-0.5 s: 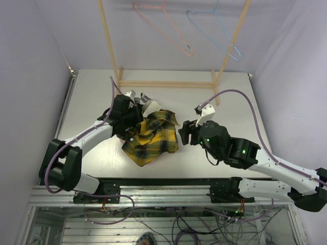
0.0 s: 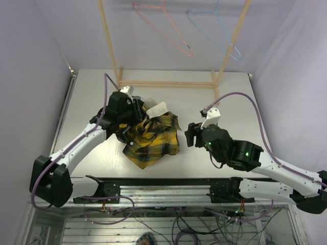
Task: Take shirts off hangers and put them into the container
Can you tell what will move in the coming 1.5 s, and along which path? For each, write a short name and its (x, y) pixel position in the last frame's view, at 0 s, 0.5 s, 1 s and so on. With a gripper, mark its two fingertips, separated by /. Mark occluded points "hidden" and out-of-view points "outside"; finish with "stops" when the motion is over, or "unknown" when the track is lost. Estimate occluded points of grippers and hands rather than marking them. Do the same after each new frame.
robot's left gripper: (142, 117)/(147, 117) (125, 93)/(133, 93) (97, 99)/(103, 97) (87, 119)/(93, 116)
robot's right gripper: (186, 131)/(199, 128) (189, 130)/(205, 127) (203, 126)/(218, 127) (205, 123)/(219, 127)

